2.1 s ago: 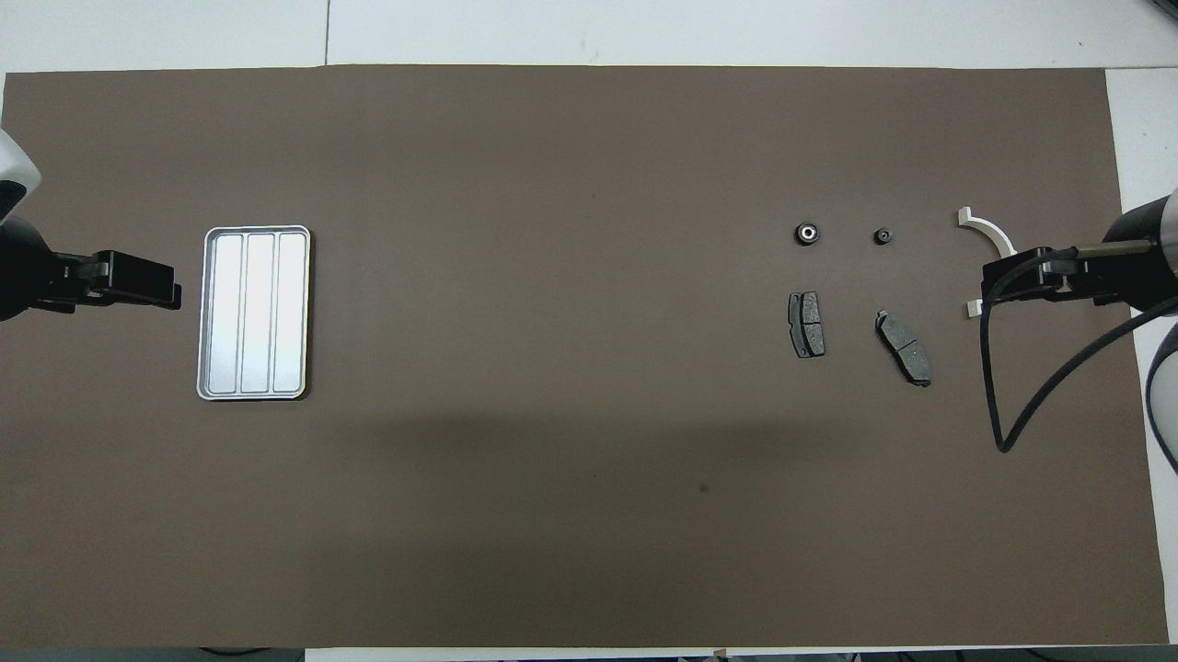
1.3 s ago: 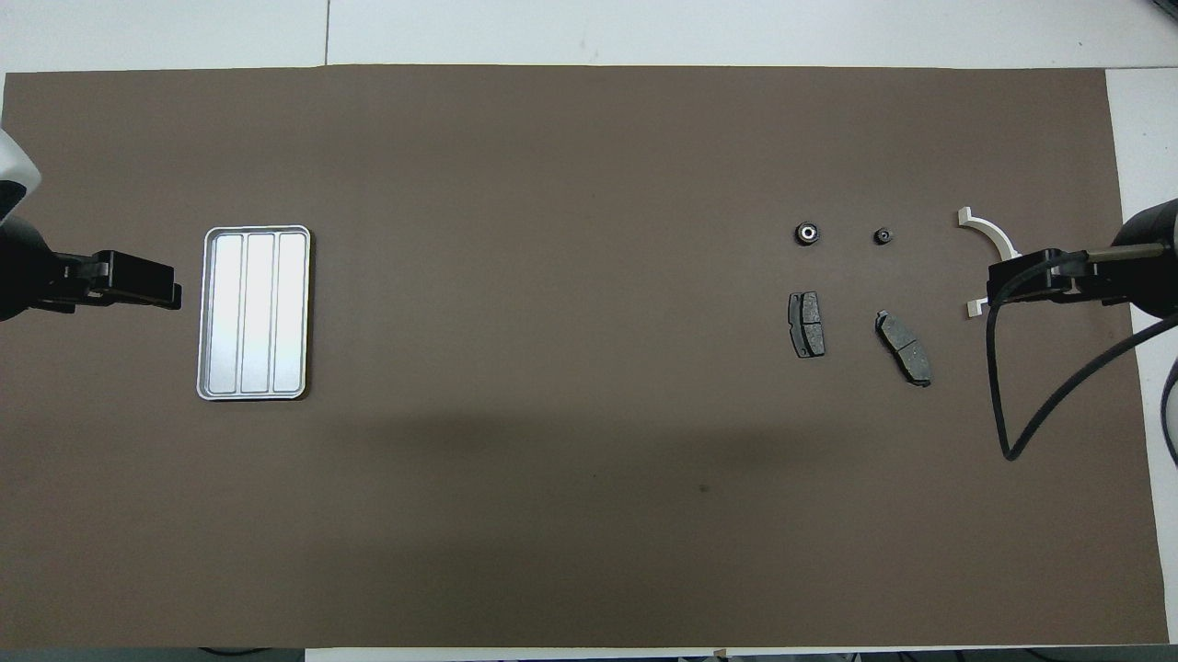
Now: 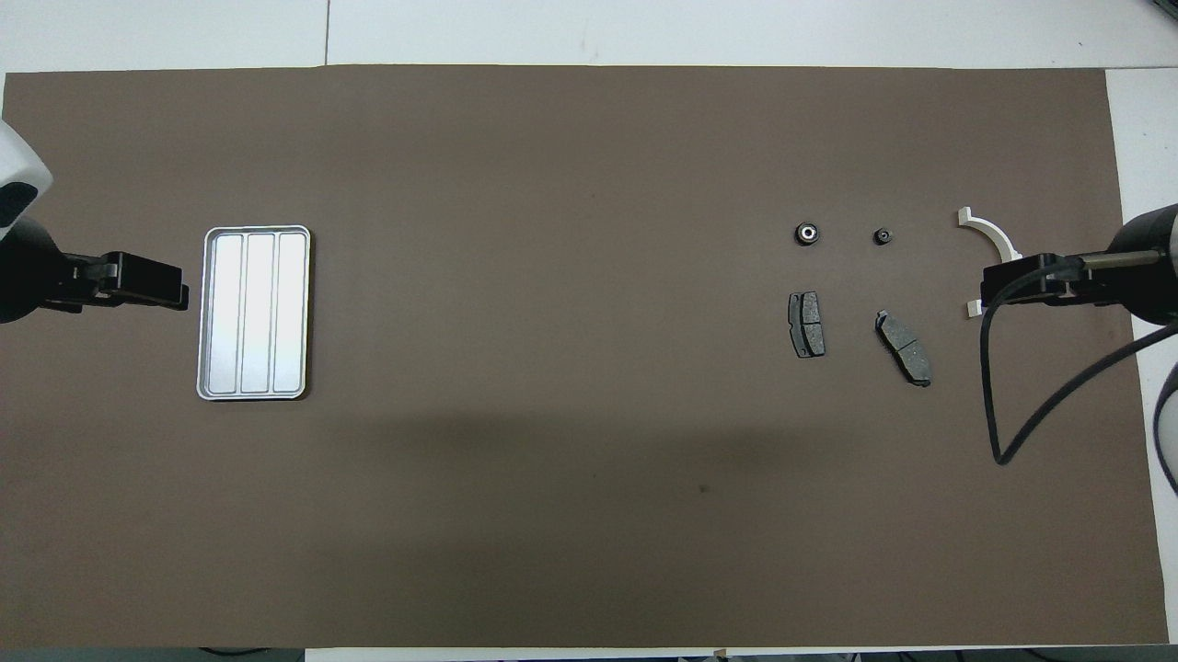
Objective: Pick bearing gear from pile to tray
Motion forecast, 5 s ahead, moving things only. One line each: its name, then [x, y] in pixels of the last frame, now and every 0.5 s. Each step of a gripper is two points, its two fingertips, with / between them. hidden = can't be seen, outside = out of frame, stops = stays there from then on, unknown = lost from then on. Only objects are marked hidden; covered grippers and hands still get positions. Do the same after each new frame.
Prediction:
robot's left gripper: [176, 296]/[74, 299] [170, 295]/[69, 300] [163, 294]/[61, 300] [160, 292]/[58, 306] [184, 301]/[87, 314] [188, 302]/[93, 315] [189, 300]/[94, 313] [183, 292]/[88, 305] [135, 277]/[39, 289] [198, 248]/[109, 256] [214, 248]/[126, 257]
robot's right gripper: [1092, 291]/[987, 292] [980, 268]/[896, 264] [859, 248]/[793, 242] [847, 243]/[785, 239] [852, 251]/[790, 244] [841, 250]/[788, 243] [824, 241]/[802, 238] [826, 242]/[804, 239] [862, 231]/[834, 231] [670, 308]/[643, 295] [561, 360]/[541, 345]

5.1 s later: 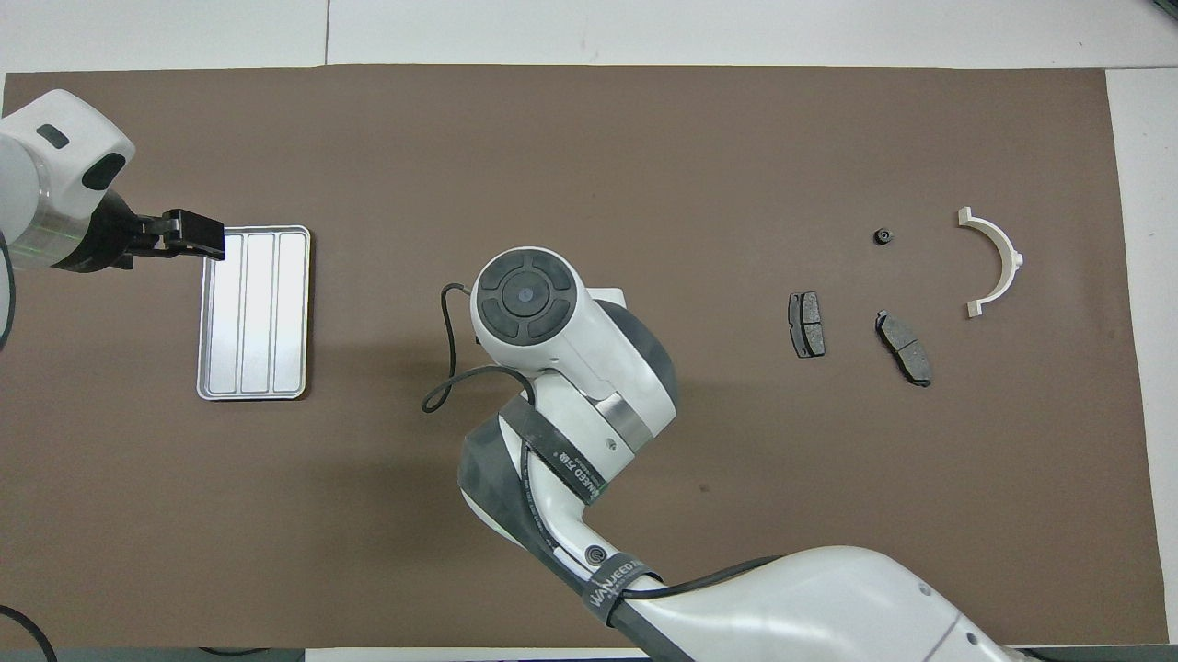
robot's left gripper: [214, 248]/[126, 257] [246, 249]/[160, 258] [252, 248]/[166, 259] [414, 255]/[338, 274] [544, 305]/[480, 320] [551, 312]/[489, 328] [558, 324]/[497, 339] [564, 337]/[503, 351] [563, 341]/[507, 353] [542, 334]/[519, 339] [327, 252]/[298, 256]
robot's right gripper: [553, 364]/[533, 349] [541, 358]/[524, 343] [562, 362]/[521, 327] [730, 261]/[663, 229] [901, 219]/[831, 208] [921, 232]/[857, 220] [918, 236]/[856, 223] [893, 237]/[863, 230] [883, 235]/[868, 232] [917, 235]/[899, 233] [858, 243]/[837, 240]

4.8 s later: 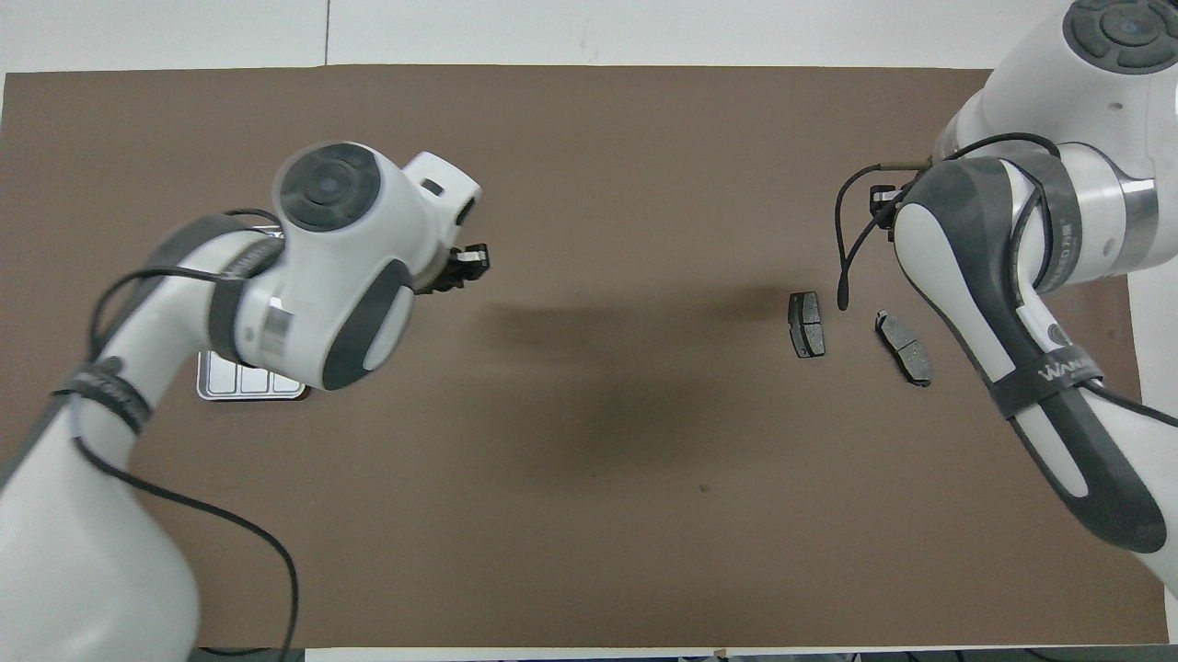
larger black bearing gear: hidden [155, 278] [215, 333] [235, 350] [249, 355] [256, 359] [256, 359] [256, 359] hidden hidden hidden
robot's left gripper: [458, 279]/[433, 284] [159, 270]/[130, 270] [216, 330]/[191, 328] [233, 348]/[209, 346] [256, 352]/[233, 350] [262, 358]/[239, 356] [271, 355]/[211, 351] [394, 282]/[317, 289] [541, 324]/[472, 332] [550, 307]/[485, 315] [568, 320]/[505, 329]
robot's right gripper: [912, 235]/[892, 234] [721, 287]/[703, 279] [585, 333]/[570, 322] [552, 340]/[539, 330] [560, 340]/[536, 320] [634, 291]/[582, 247] [800, 221]/[730, 203] [902, 204]/[830, 205] [977, 216]/[893, 220] [1076, 298]/[970, 305] [1064, 310]/[960, 317]

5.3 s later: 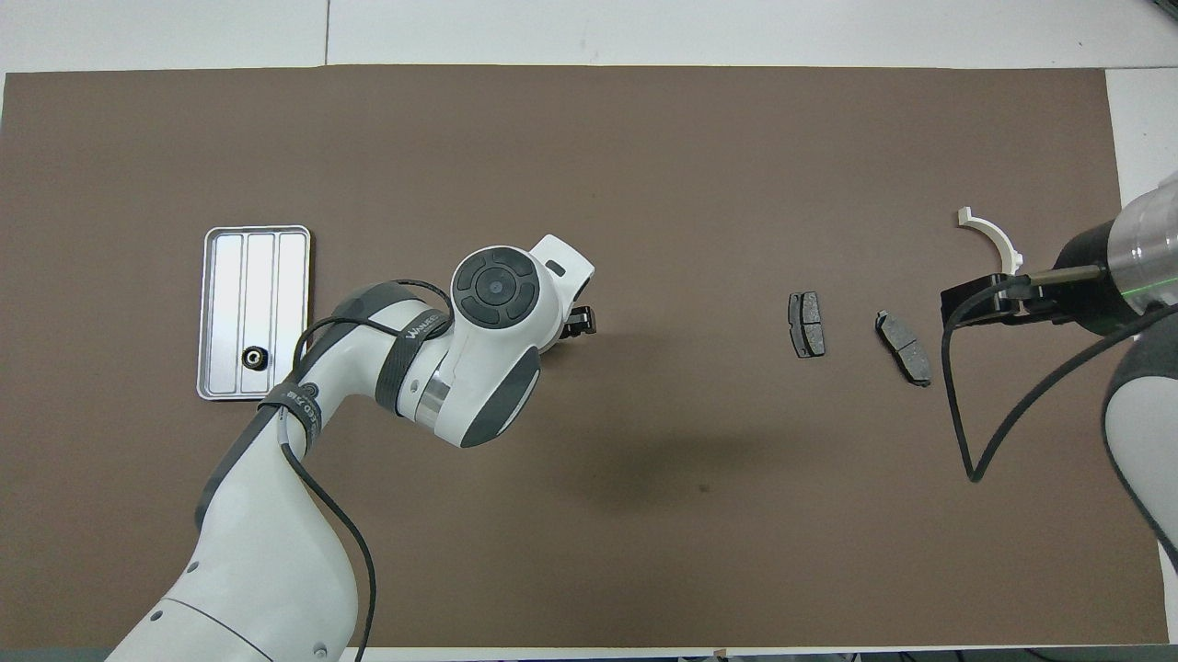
smaller black bearing gear: hidden hidden hidden hidden [207, 280] [245, 291] stops
robot's left gripper: [569, 327]/[507, 335] [561, 333]/[510, 340] [549, 338]/[534, 341] [399, 273]/[381, 275] [201, 279]/[183, 279] [245, 289]/[229, 288] [254, 294]/[238, 293] [211, 257]/[139, 257] [95, 180]/[5, 219] [85, 287]/outside [124, 304]/[17, 318]
robot's right gripper: [1051, 312]/[950, 317] [1051, 312]/[950, 317] [1051, 311]/[950, 316] [1056, 305]/[955, 310] [1060, 305]/[959, 309] [1061, 305]/[960, 309] [1064, 305]/[962, 308] [1063, 305]/[961, 308] [1062, 302]/[961, 305] [1067, 301]/[965, 304] [1072, 301]/[971, 303]

